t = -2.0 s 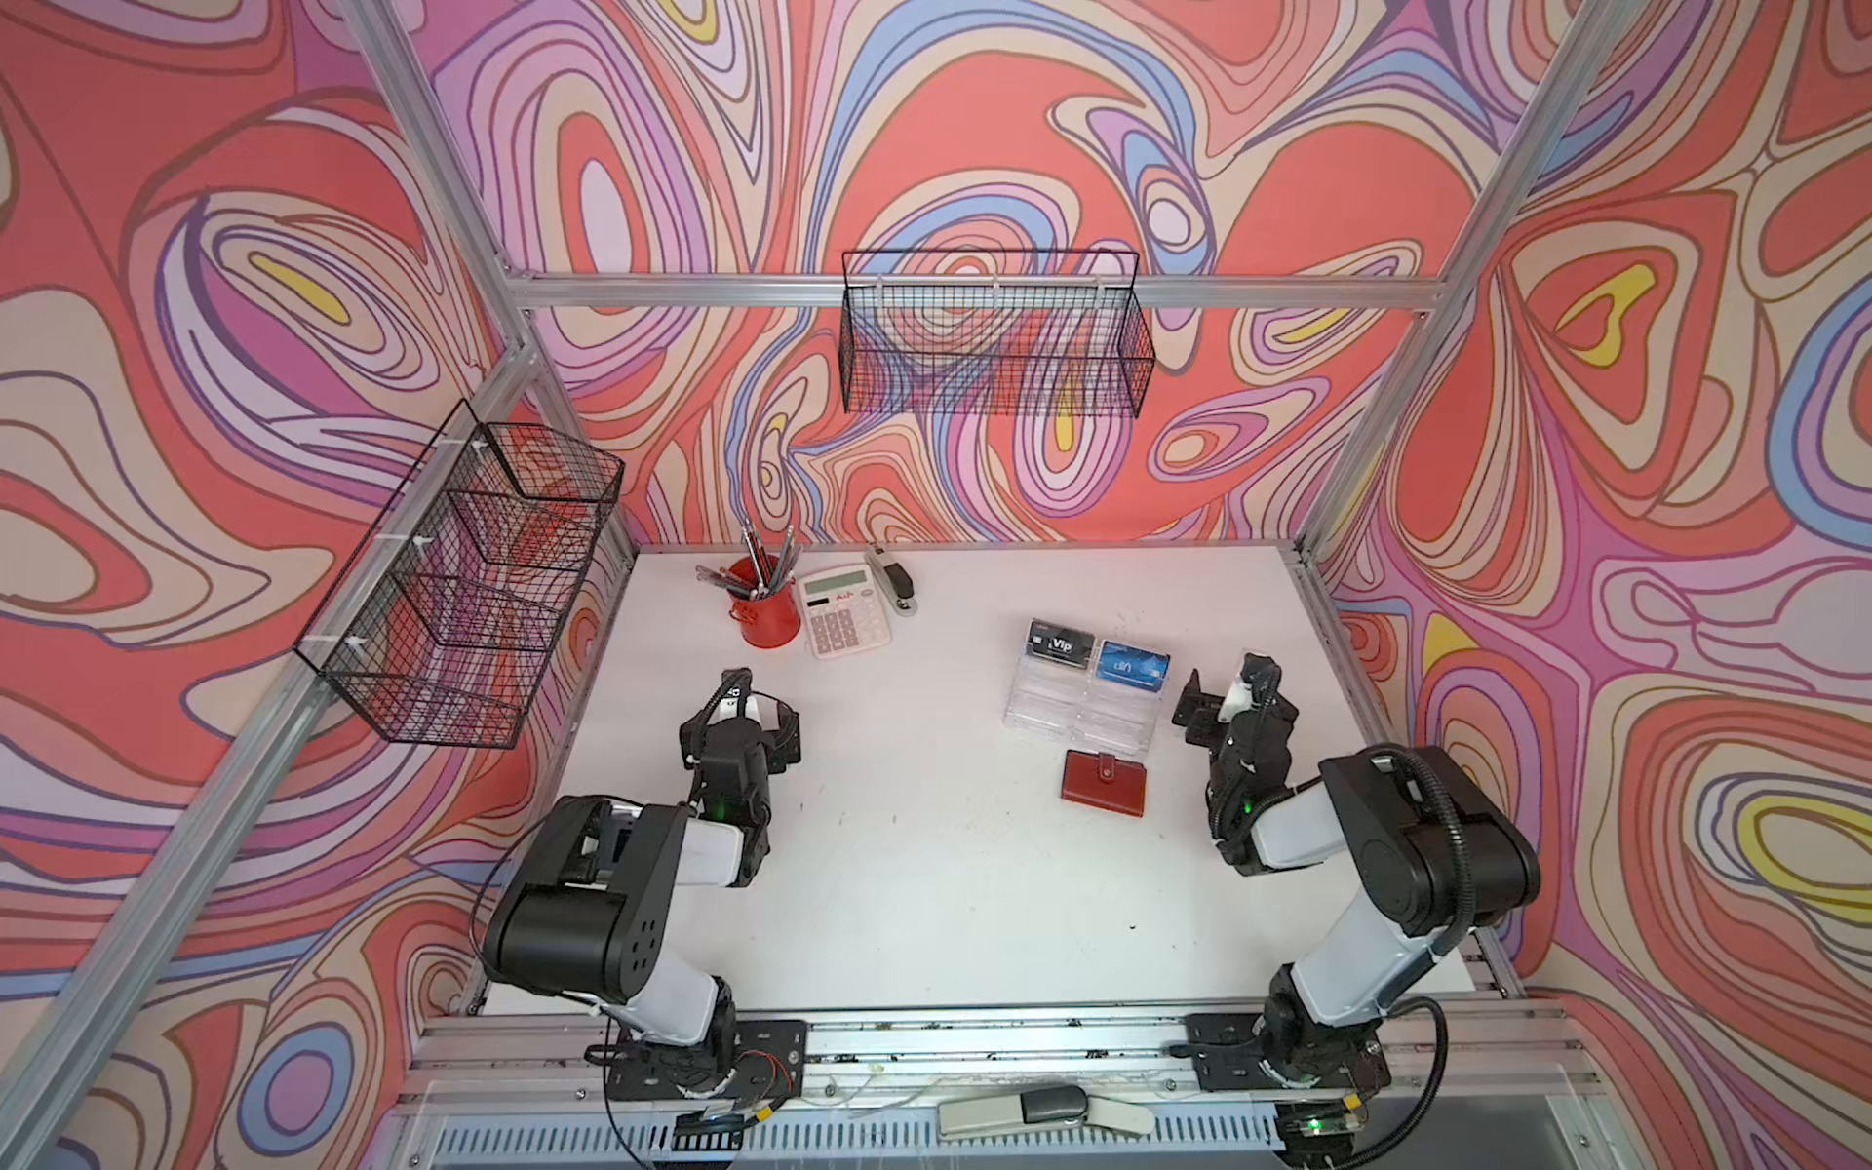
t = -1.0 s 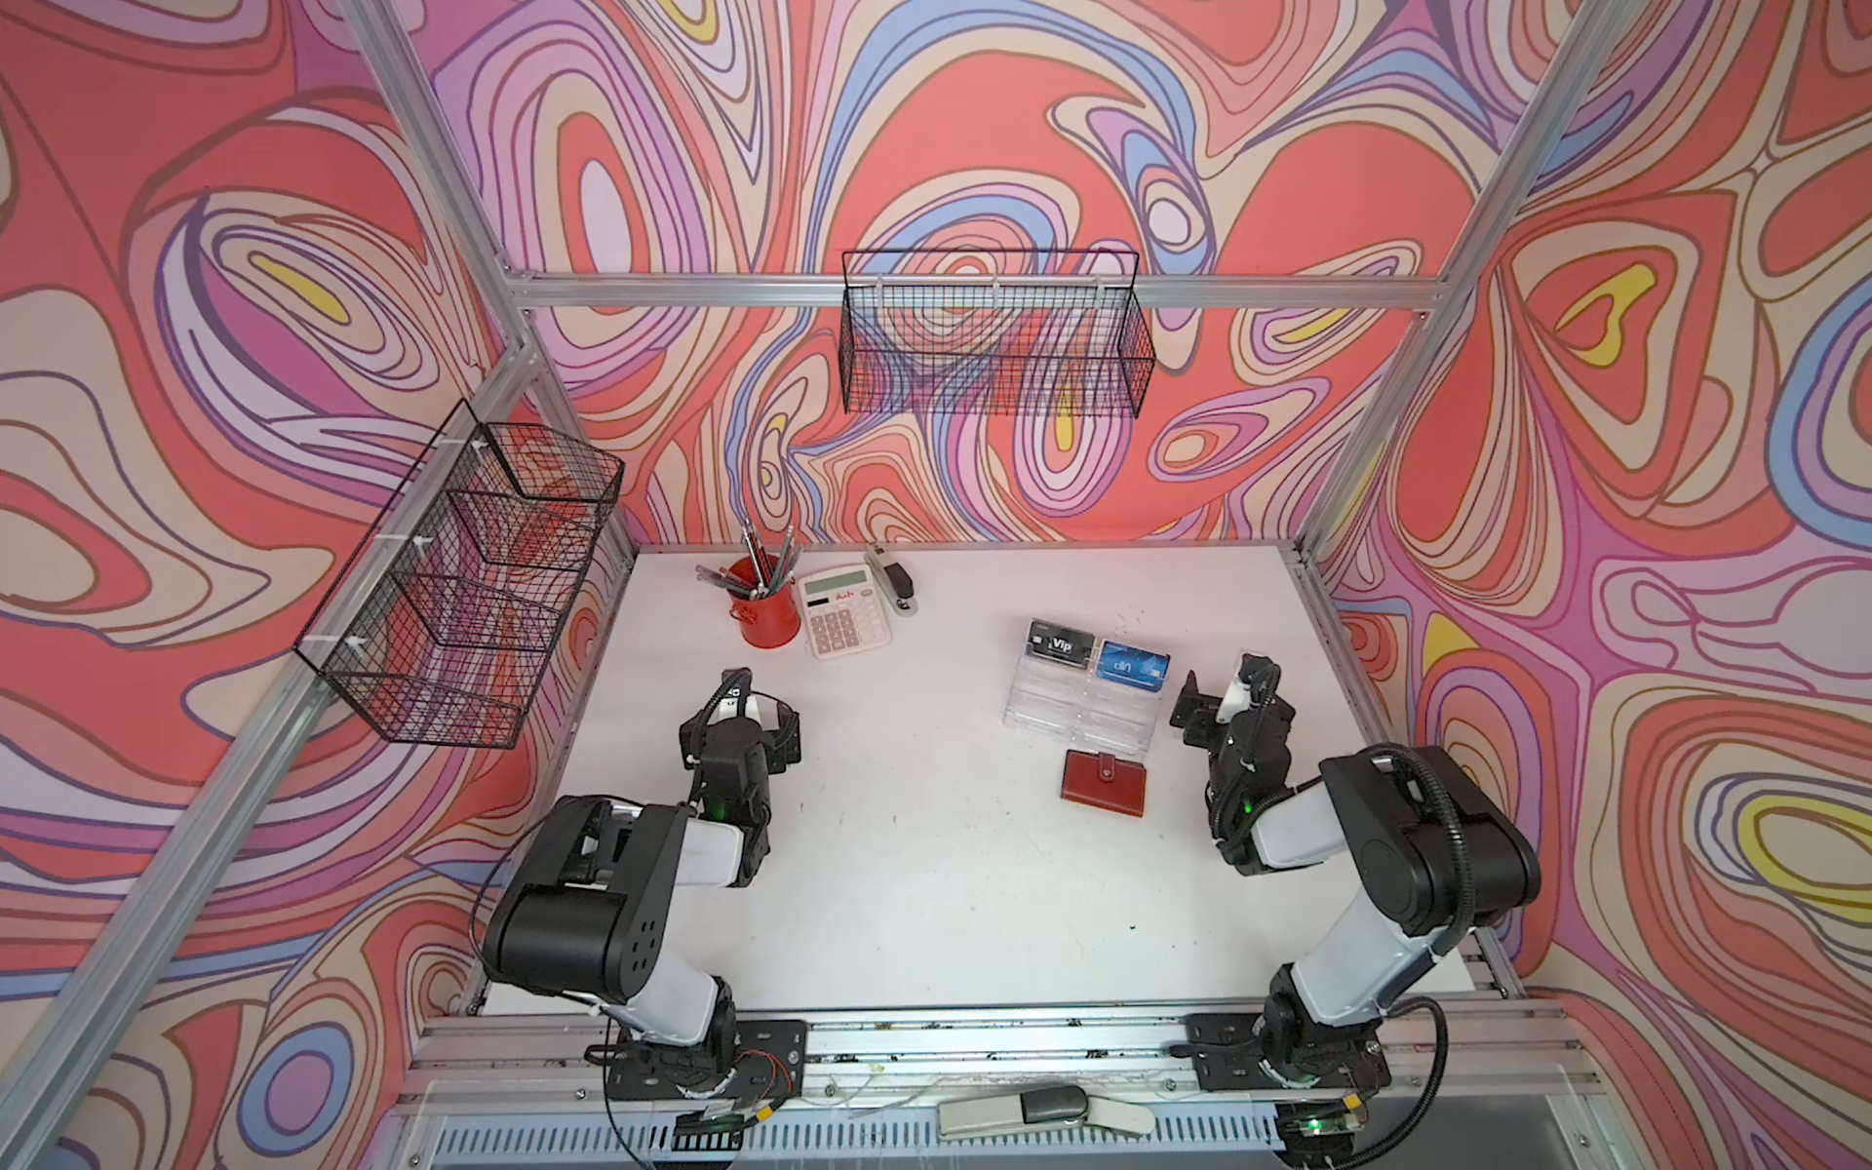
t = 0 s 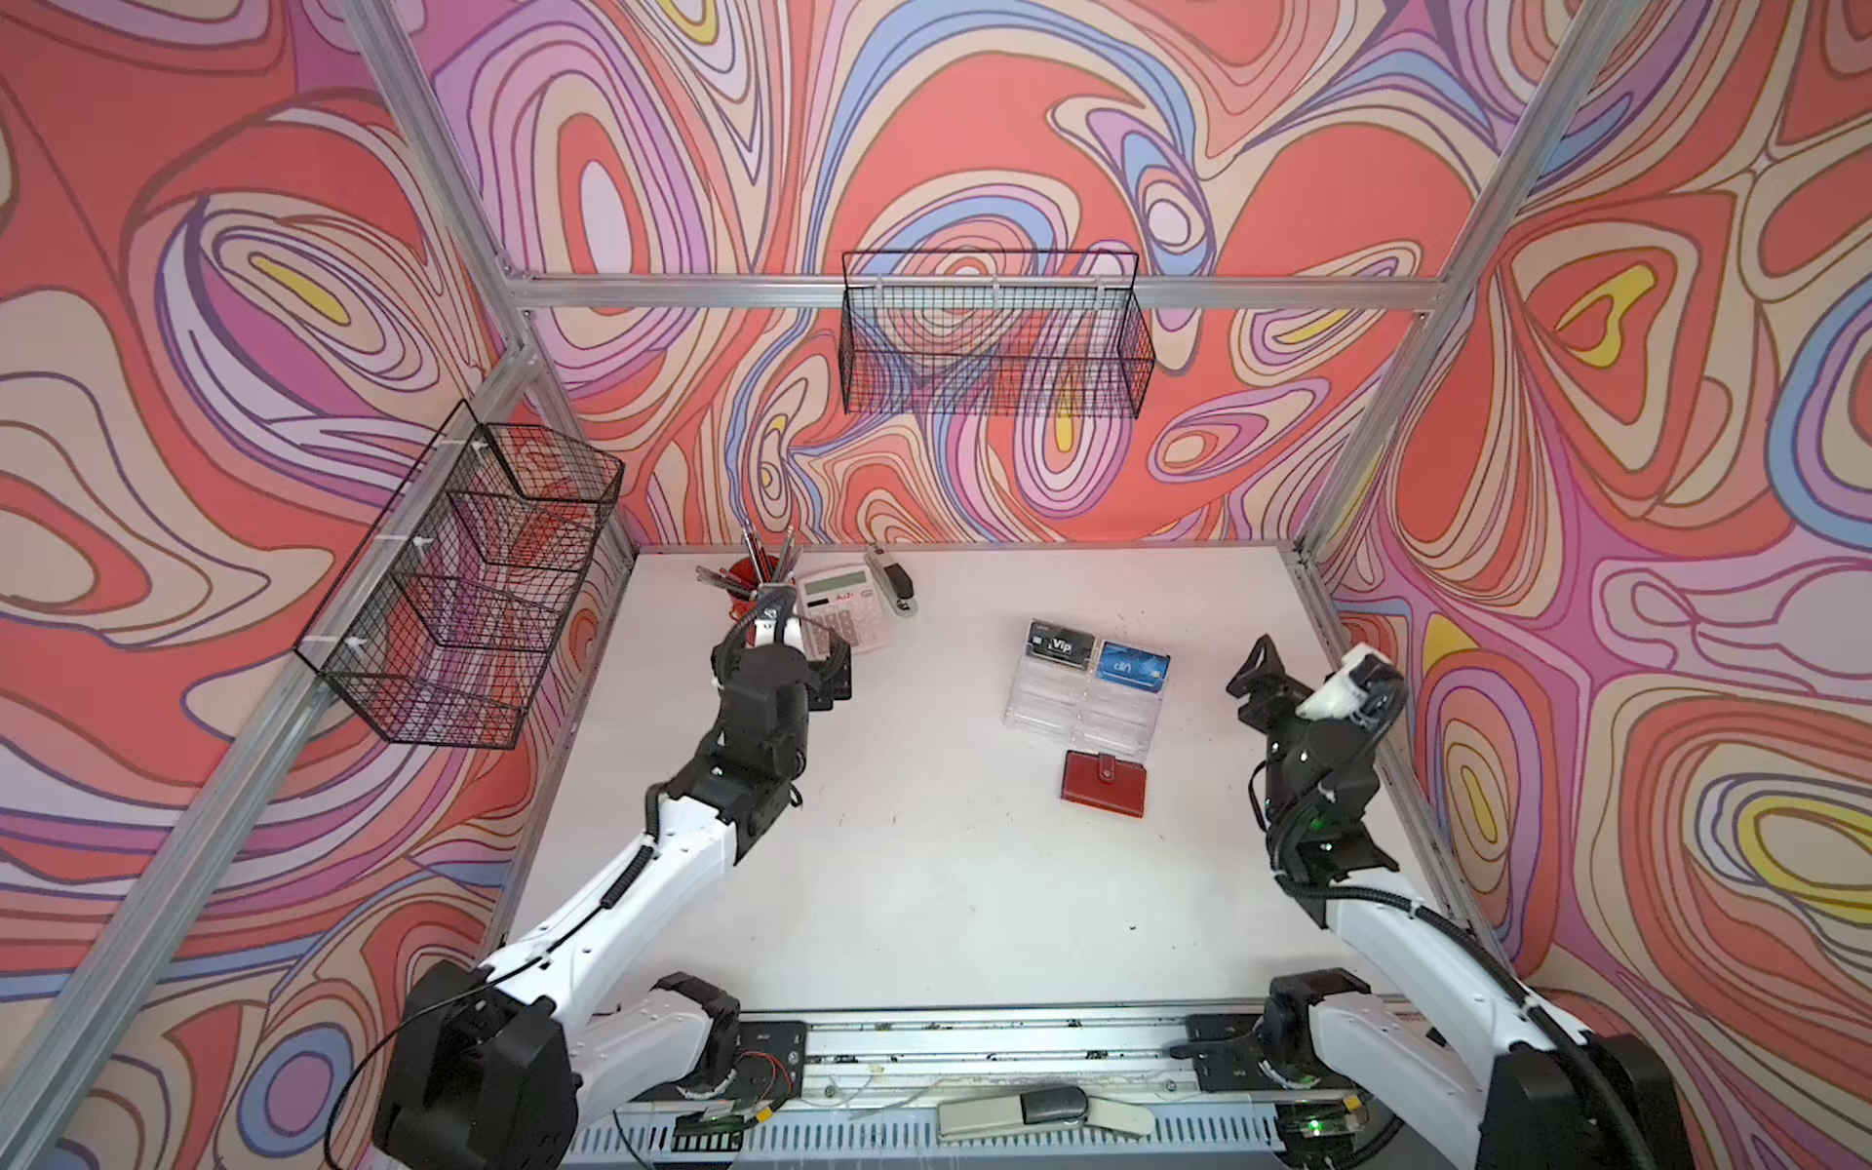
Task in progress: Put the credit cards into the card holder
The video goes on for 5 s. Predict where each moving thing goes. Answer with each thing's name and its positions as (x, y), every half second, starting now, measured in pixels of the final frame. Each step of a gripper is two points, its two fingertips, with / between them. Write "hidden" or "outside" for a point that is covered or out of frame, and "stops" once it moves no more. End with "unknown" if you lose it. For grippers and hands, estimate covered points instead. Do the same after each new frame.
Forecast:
red card holder: (1103, 781) (1103, 781) (1103, 781) (1098, 781) (1067, 785) (1052, 787) (1050, 787) (1037, 787) (1000, 793) (998, 795) (976, 745)
robot's left gripper: (751, 632)/(831, 630) (766, 750)/(837, 738) (757, 825)/(813, 795) (845, 837)/(882, 815) (860, 832)/(897, 813) (883, 826)/(920, 810) (996, 786)/(1022, 780) (1006, 791)/(1024, 787) (986, 804)/(1000, 801) (990, 804)/(991, 804) (945, 675)/(948, 674)
robot's right gripper: (1264, 637)/(1327, 673) (1224, 689)/(1281, 726) (1156, 770)/(1197, 795) (1110, 794)/(1145, 814) (1014, 829)/(1052, 835) (1027, 769)/(1074, 774) (1052, 782)/(1089, 790) (1045, 796)/(1066, 801) (1003, 806)/(1021, 808) (1002, 808)/(1028, 810) (1094, 615)/(1158, 628)

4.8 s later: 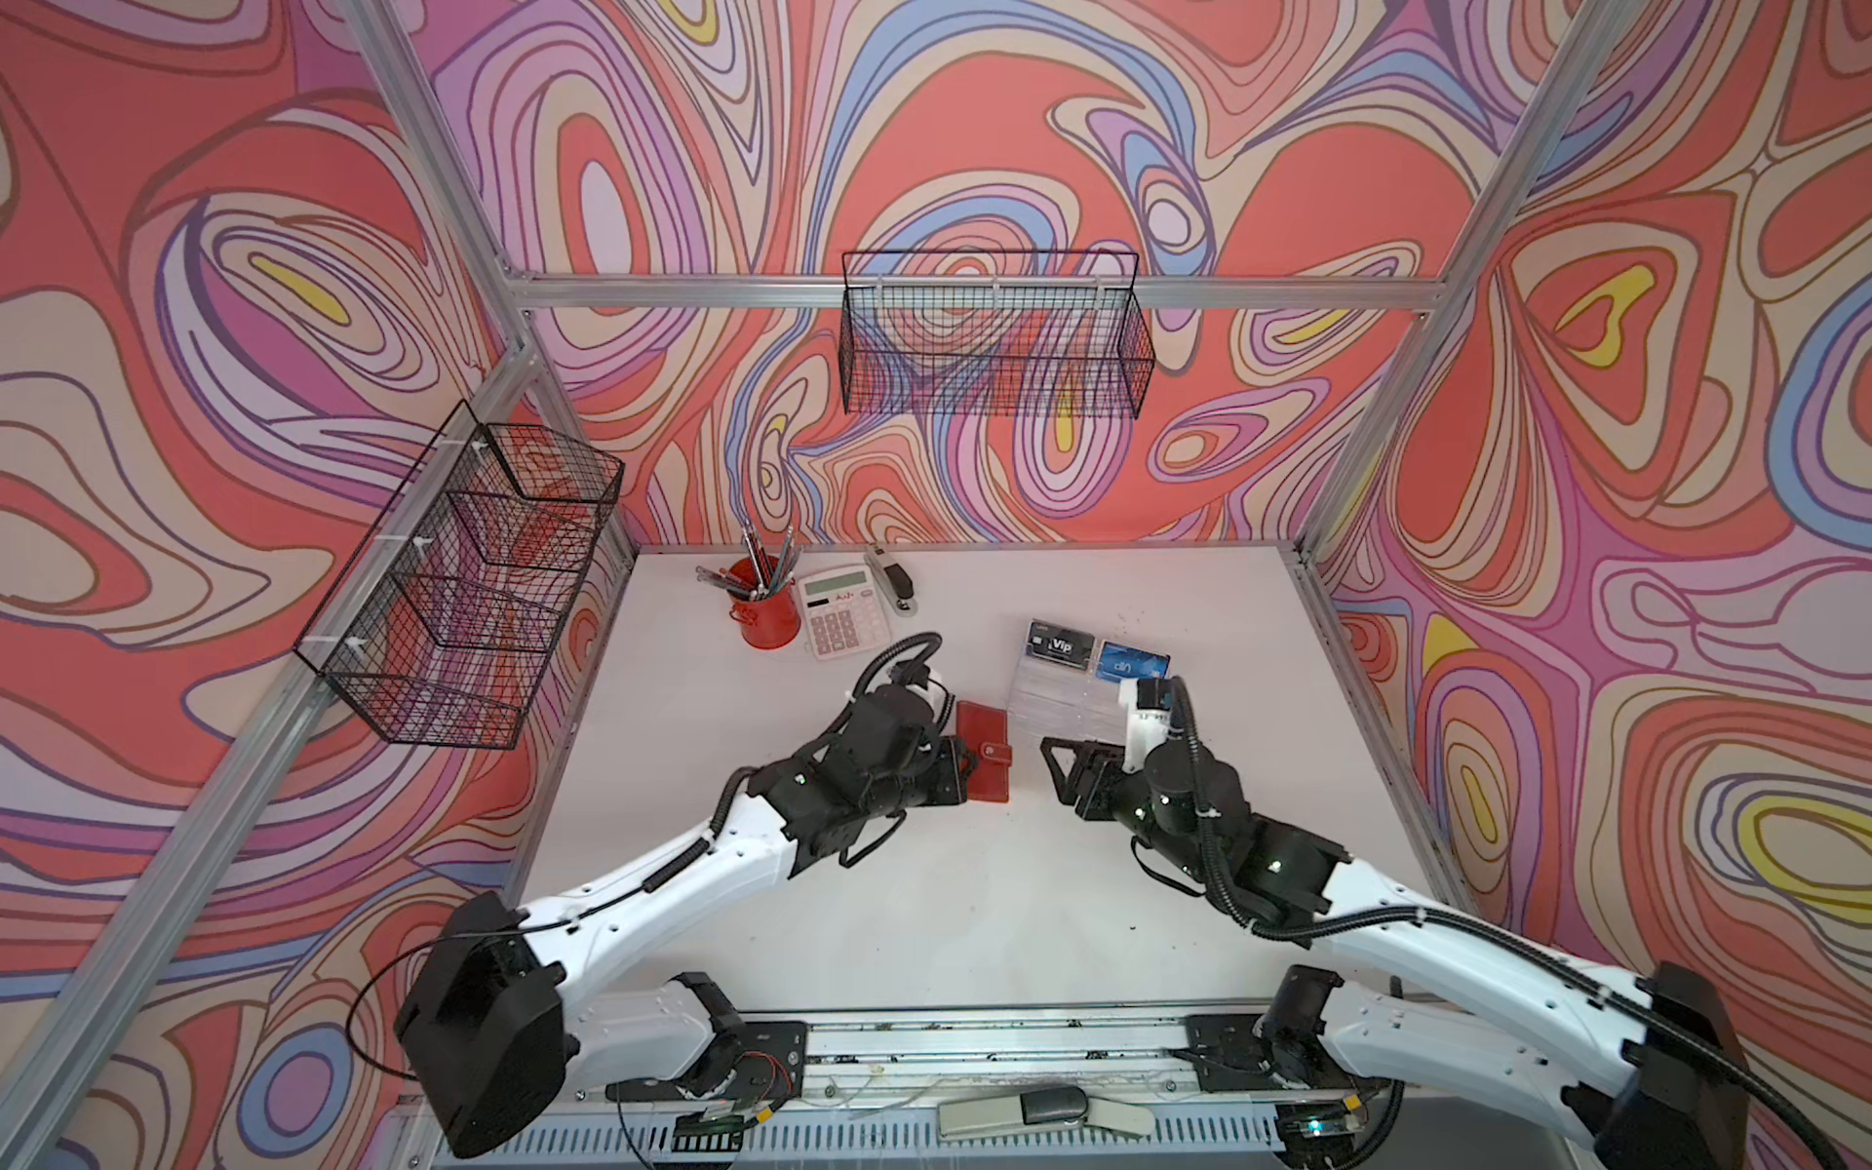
red card holder: (980, 752) (970, 734) (959, 717) (957, 718) (946, 718) (936, 717) (926, 717) (909, 720) (894, 715) (902, 715) (919, 720)
robot's left gripper: (972, 758)/(974, 758) (943, 742)/(945, 743) (943, 729)/(946, 730) (949, 729)/(952, 730) (933, 733)/(935, 733) (929, 732)/(931, 733) (919, 725)/(921, 725) stops
robot's right gripper: (1043, 741)/(1081, 744) (1086, 635)/(1143, 640) (1012, 688)/(1040, 683) (951, 721)/(974, 711) (941, 719)/(964, 710) (945, 715)/(945, 715) (991, 706)/(991, 706) (1016, 708)/(1030, 706) (1000, 714)/(1020, 710) (968, 731)/(983, 723) (954, 742)/(966, 735)

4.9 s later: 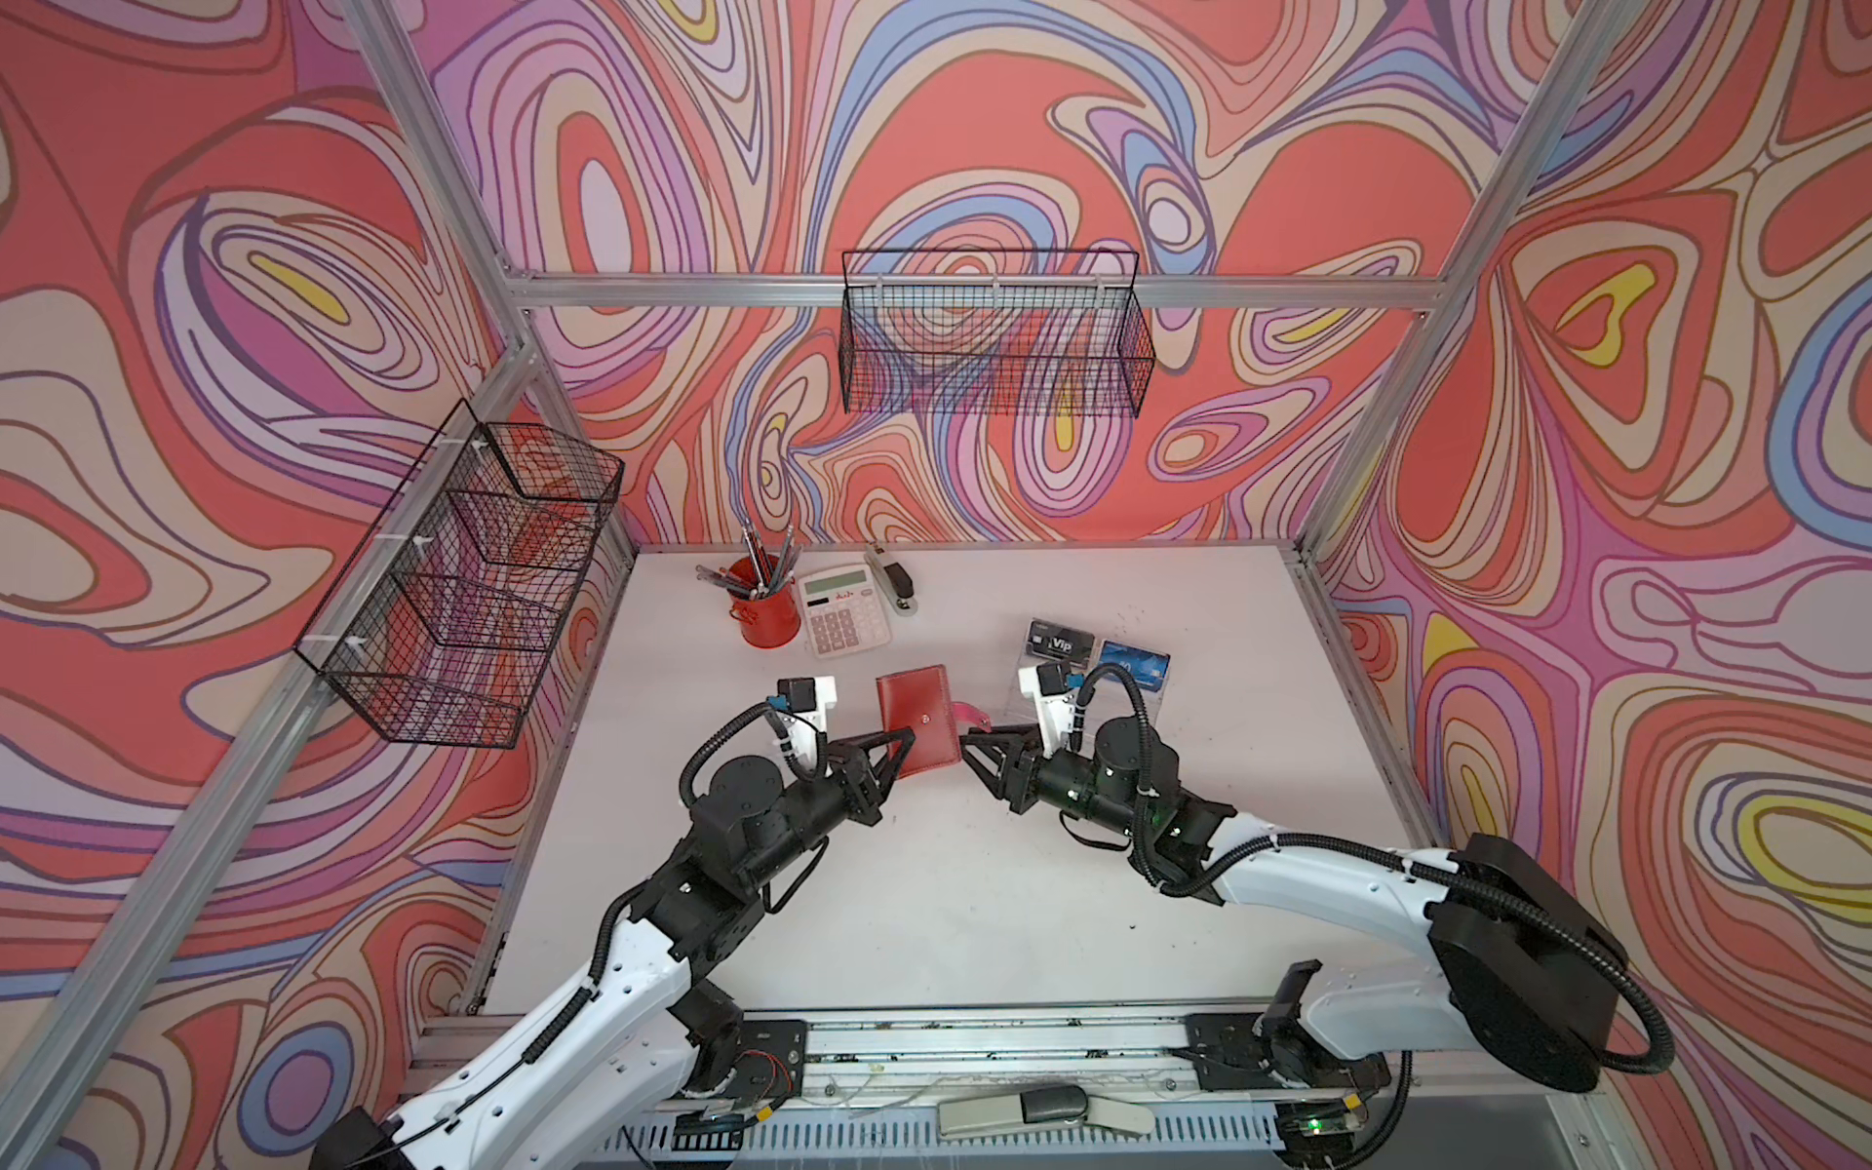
robot's left gripper: (909, 733)/(911, 734) (911, 732)/(913, 732) (912, 734)/(914, 734) (894, 731)/(896, 732) (890, 731)/(892, 731) (897, 734)/(899, 735) (905, 734)/(906, 734) (924, 735)/(925, 736) (869, 721)/(912, 721) (882, 720)/(933, 722) (855, 722)/(903, 720)
robot's right gripper: (955, 741)/(967, 734) (951, 741)/(961, 734) (947, 746)/(956, 740) (955, 739)/(963, 734) (942, 754)/(950, 748) (938, 757)/(947, 749) (935, 761)/(949, 748) (946, 752)/(949, 749) (948, 721)/(948, 721) (928, 748)/(928, 748) (926, 755)/(926, 755)

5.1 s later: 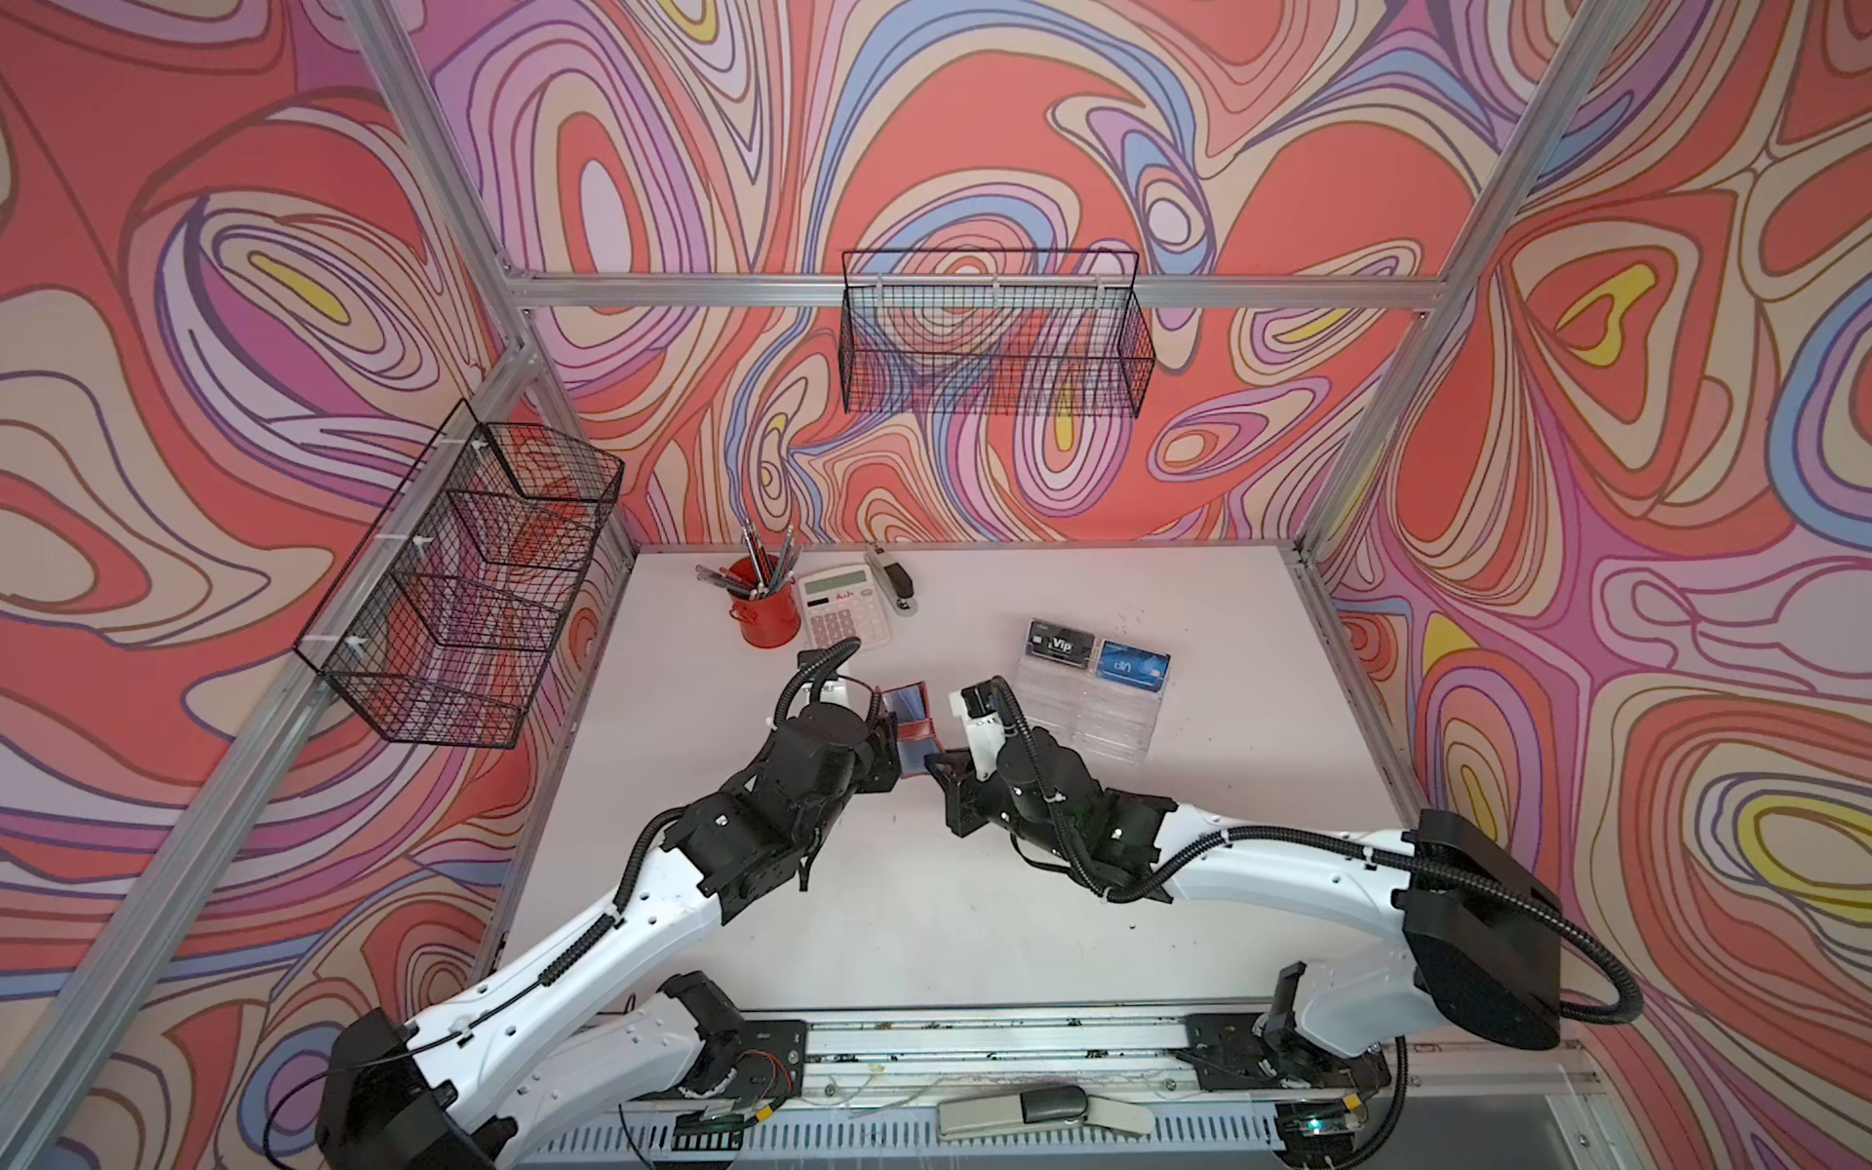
red card holder: (904, 728) (906, 723) (902, 730) (906, 772) (927, 840) (931, 855) stops
robot's left gripper: (852, 719)/(893, 716) (845, 724)/(878, 720) (876, 722)/(876, 722) (878, 765)/(879, 765) (896, 848)/(896, 848) (908, 851)/(908, 851) (899, 855)/(900, 855) (865, 862)/(902, 853) (871, 866)/(888, 862) stops
robot's right gripper: (928, 758)/(928, 758) (936, 751)/(936, 751) (936, 750)/(936, 750) (941, 793)/(941, 793) (968, 869)/(968, 869) (977, 875)/(979, 875) (1007, 873)/(1024, 874) (937, 872)/(957, 869) (948, 845)/(963, 844) (979, 834)/(988, 834) (1011, 838)/(1019, 838)

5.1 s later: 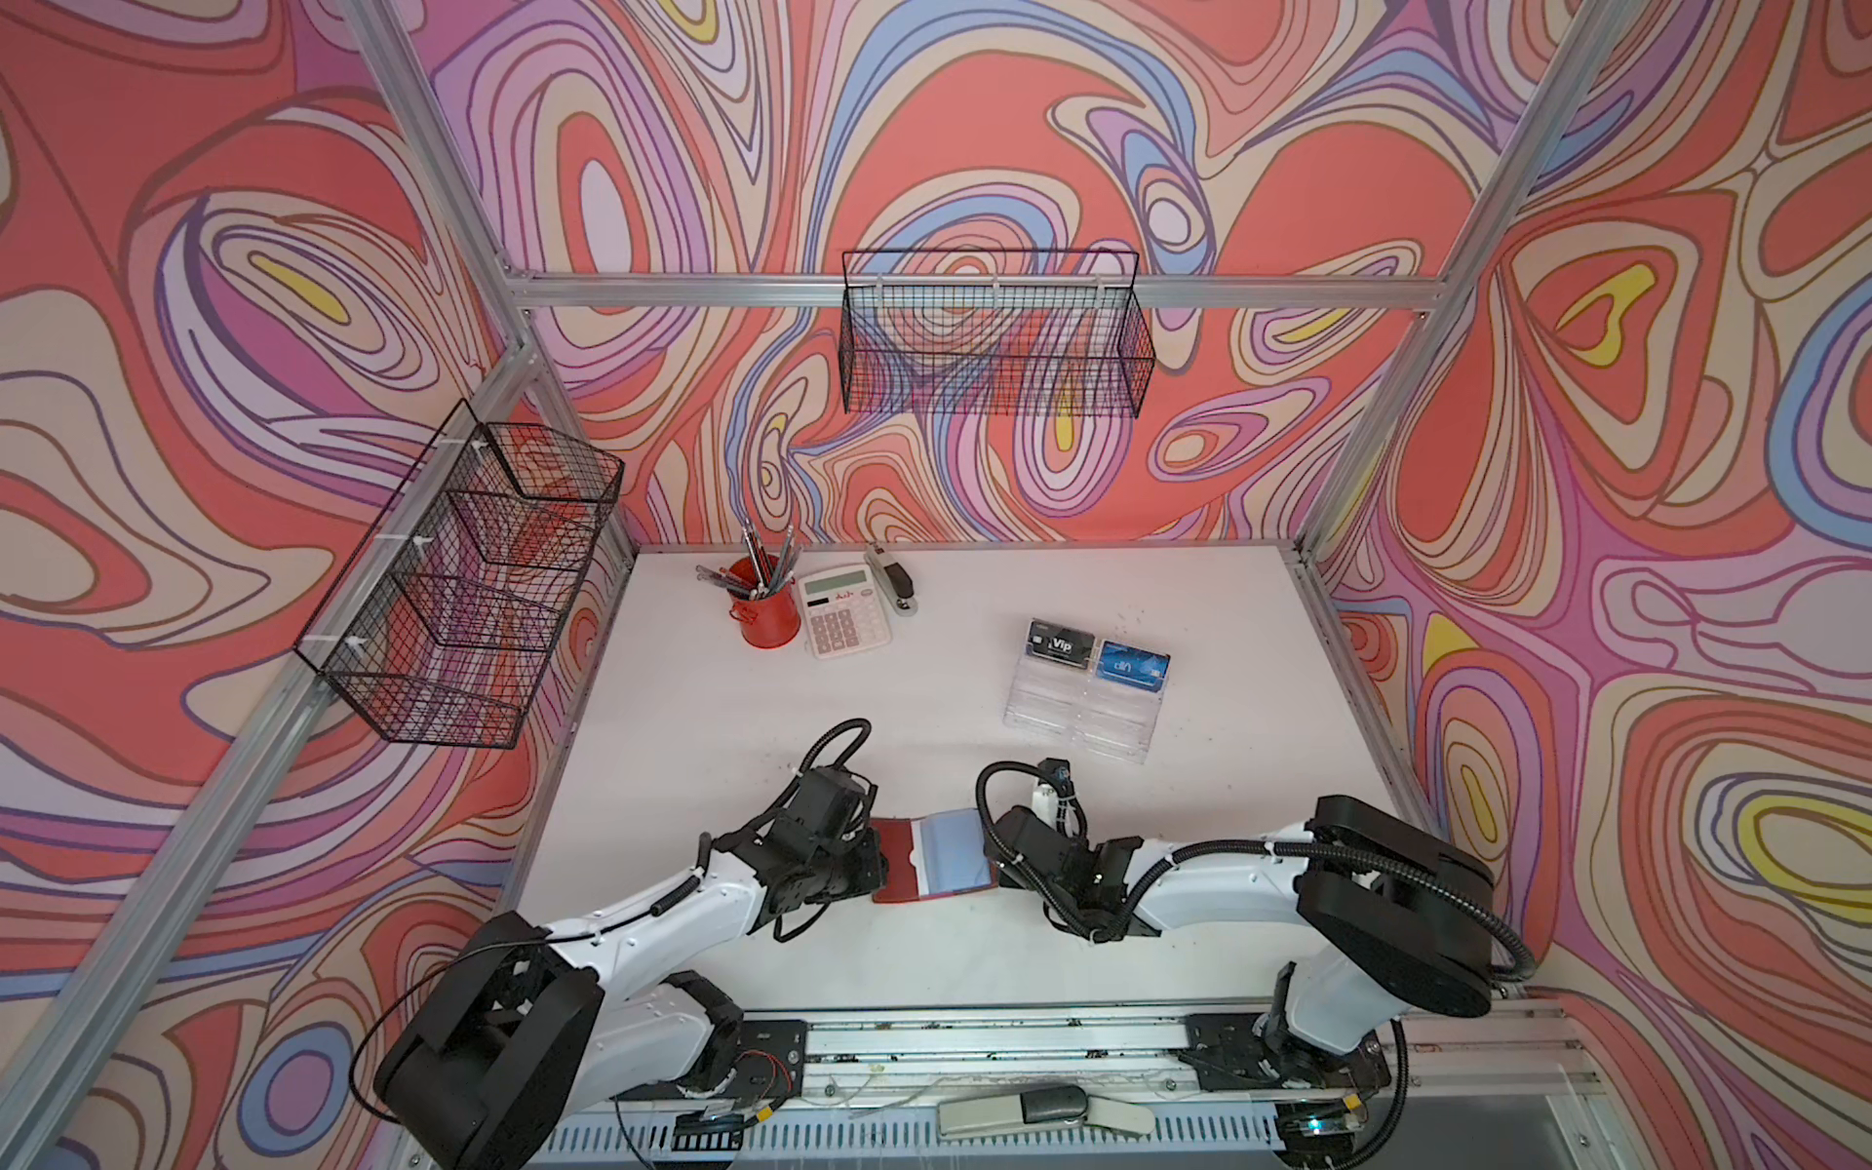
robot's right gripper: (1014, 836)/(1019, 837) (992, 827)/(1000, 827) (967, 862)/(975, 862) (983, 871)/(989, 872) stops

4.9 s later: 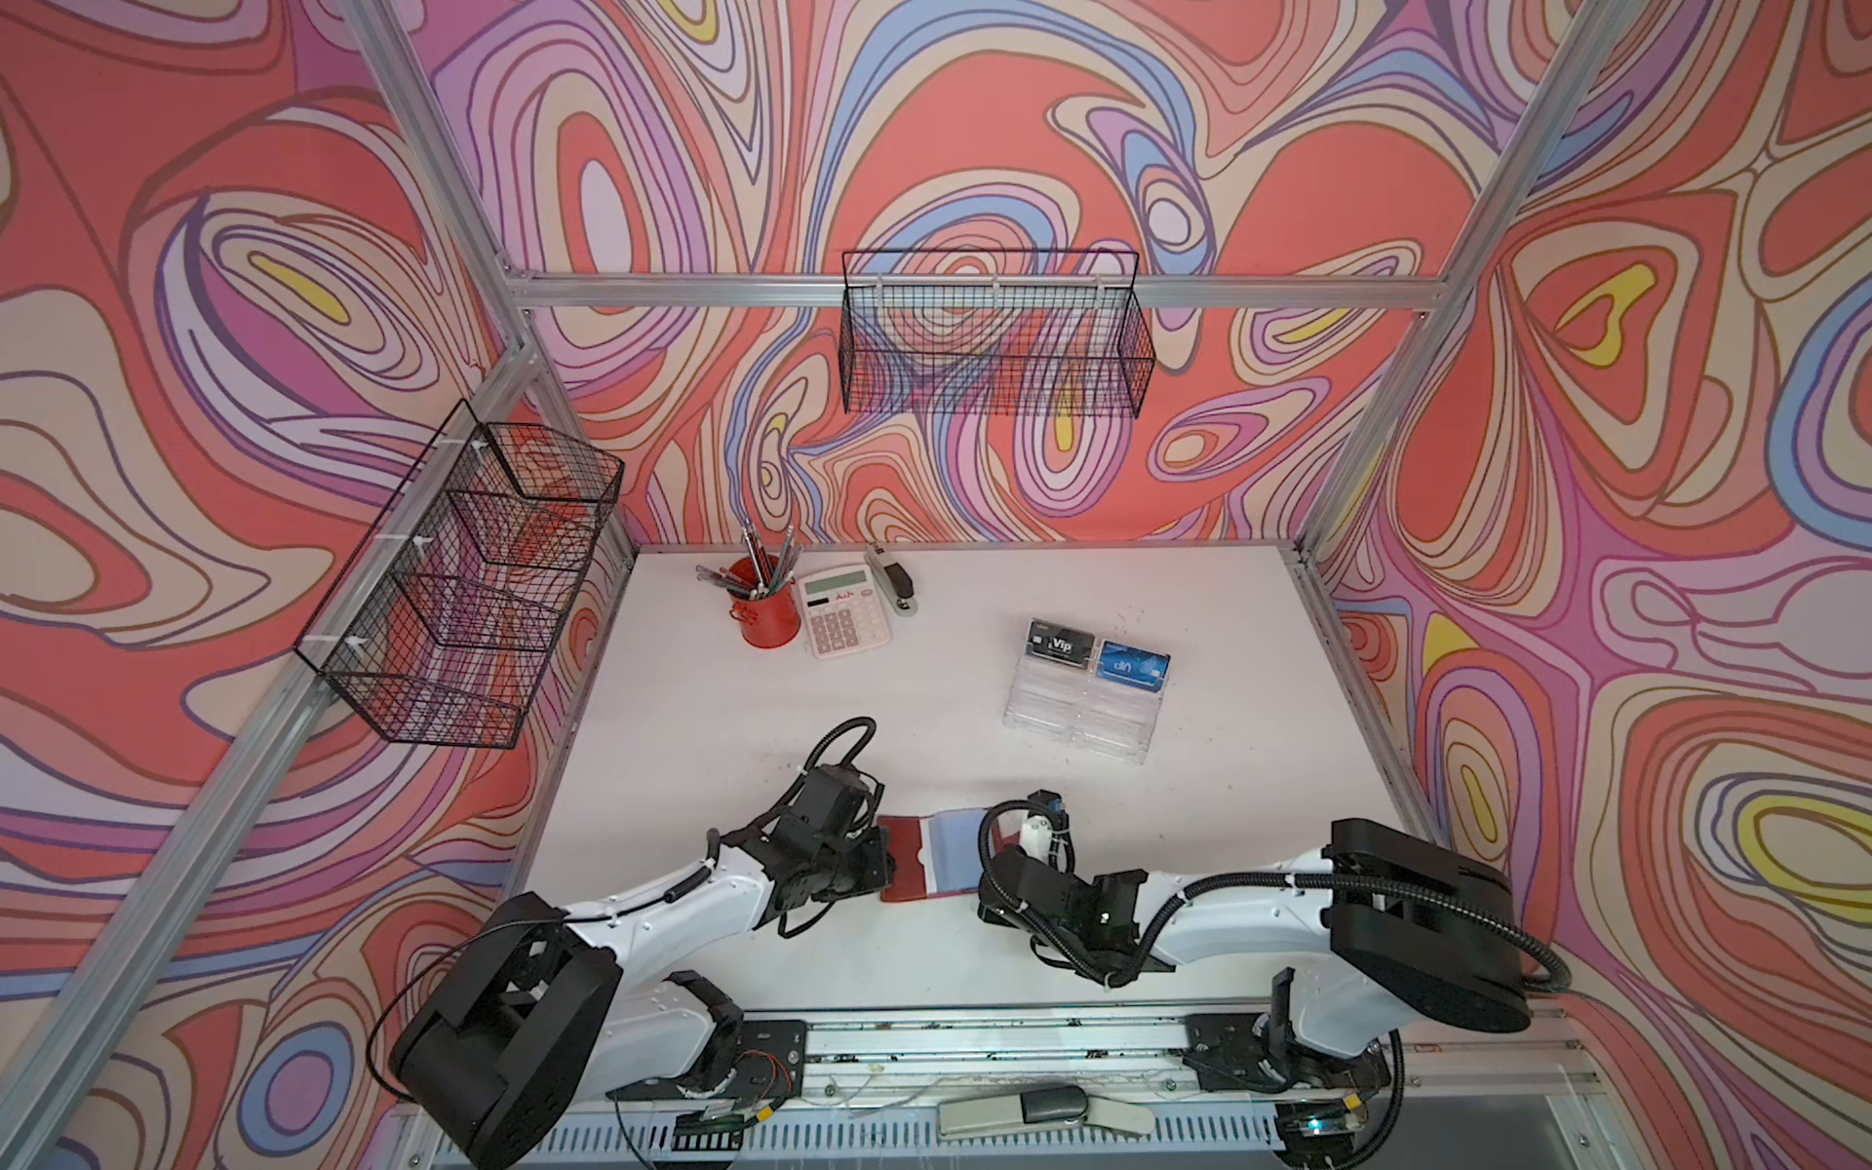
robot's left gripper: (892, 866)/(892, 866) (892, 866)/(892, 866) (891, 866)/(894, 865) (859, 864)/(890, 856) (834, 848)/(867, 840) (823, 852)/(866, 843) (834, 840)/(874, 828) (847, 847)/(882, 836) (868, 860)/(883, 854) (880, 868)/(888, 865) (862, 861)/(889, 852)
robot's right gripper: (987, 873)/(988, 874) (982, 873)/(982, 873) (964, 865)/(964, 865) (925, 869)/(925, 869) (896, 878)/(896, 878) (874, 885)/(874, 885) (859, 887)/(870, 884) (877, 884)/(892, 879) (909, 861)/(919, 860) (940, 853)/(948, 853) (983, 790)/(1018, 791)

